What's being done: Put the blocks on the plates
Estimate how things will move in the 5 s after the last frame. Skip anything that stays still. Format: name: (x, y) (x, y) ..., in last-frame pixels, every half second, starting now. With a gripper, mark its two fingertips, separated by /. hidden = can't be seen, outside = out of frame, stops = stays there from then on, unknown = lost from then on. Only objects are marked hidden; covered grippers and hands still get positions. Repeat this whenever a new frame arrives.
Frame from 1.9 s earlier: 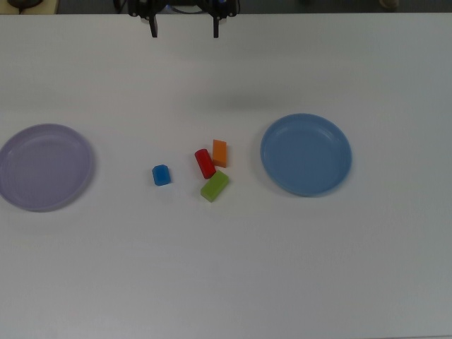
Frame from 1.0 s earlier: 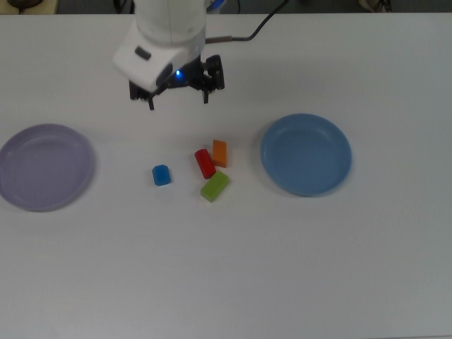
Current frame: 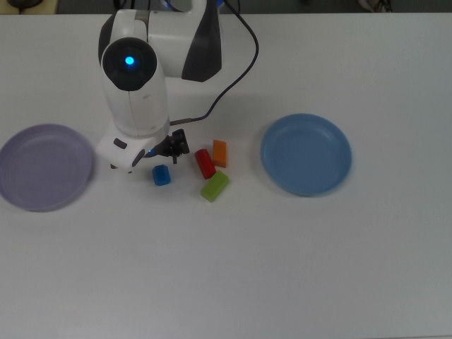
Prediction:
green rectangular block: (215, 186) (215, 186) (215, 186) (215, 186) (210, 188) (226, 159) (287, 148) (303, 161) (297, 167) stops
red cylinder block: (205, 164) (205, 164) (205, 164) hidden hidden (179, 162) (175, 162) stops
gripper: (132, 169)/(173, 161) (178, 166)/(220, 172) (209, 179)/(245, 194) (194, 184)/(222, 197) (205, 189)/(218, 195) (212, 169)/(227, 173) (279, 147)/(294, 146) (297, 165)/(311, 164) (285, 166)/(316, 164) (230, 166)/(271, 167) (207, 152)/(245, 155)

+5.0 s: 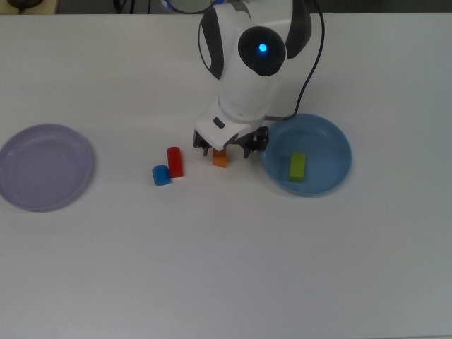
orange block: (220, 153) (220, 153) (212, 151) (249, 117) (314, 131) (308, 148) stops
red cylinder block: (174, 162) (174, 162) (174, 162) (174, 162) (174, 162) (174, 162) (174, 162) (174, 162) (174, 162) (171, 165) (115, 155)
blue cube block: (161, 175) (161, 175) (161, 175) (161, 175) (161, 175) (161, 175) (161, 175) (161, 175) (161, 175) (144, 181) (140, 182)
gripper: (208, 153)/(245, 155) (202, 147)/(228, 150) (205, 142)/(219, 143) (243, 108)/(258, 108) (303, 126)/(316, 123) (295, 143)/(317, 139) (265, 136)/(304, 131) (176, 142)/(218, 141) (162, 151)/(187, 152) (163, 154)/(177, 154) (115, 146)/(131, 146)

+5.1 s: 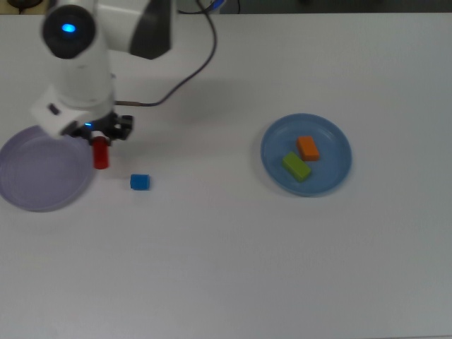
red cylinder block: (100, 153) (55, 159) (34, 166) (36, 170) (37, 171) stops
blue cube block: (140, 182) (140, 182) (140, 182) (140, 182) (140, 182) (139, 182) (128, 179) (67, 160) (45, 152) (54, 156) (57, 160)
gripper: (92, 142)/(109, 143) (31, 148)/(47, 149) (30, 153)/(54, 154) (46, 162)/(90, 162) (98, 165)/(140, 169) (124, 181)/(158, 187) (129, 185)/(145, 188) (64, 163)/(82, 168) (38, 154)/(55, 159) (49, 158)/(66, 163) (43, 156)/(76, 164)

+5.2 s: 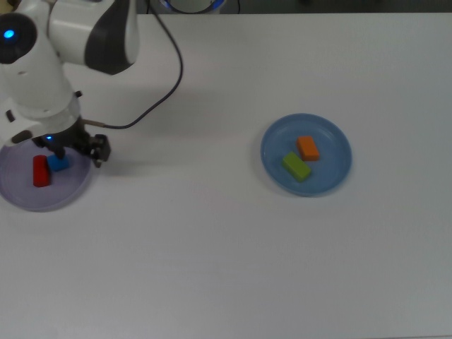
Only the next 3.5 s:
gripper: (61, 158)/(95, 165) (109, 120)/(151, 127) (117, 101)/(166, 107) (118, 58)/(171, 65) (123, 51)/(176, 53) (133, 34)/(187, 34) (119, 41)/(174, 42) (122, 38)/(178, 39)

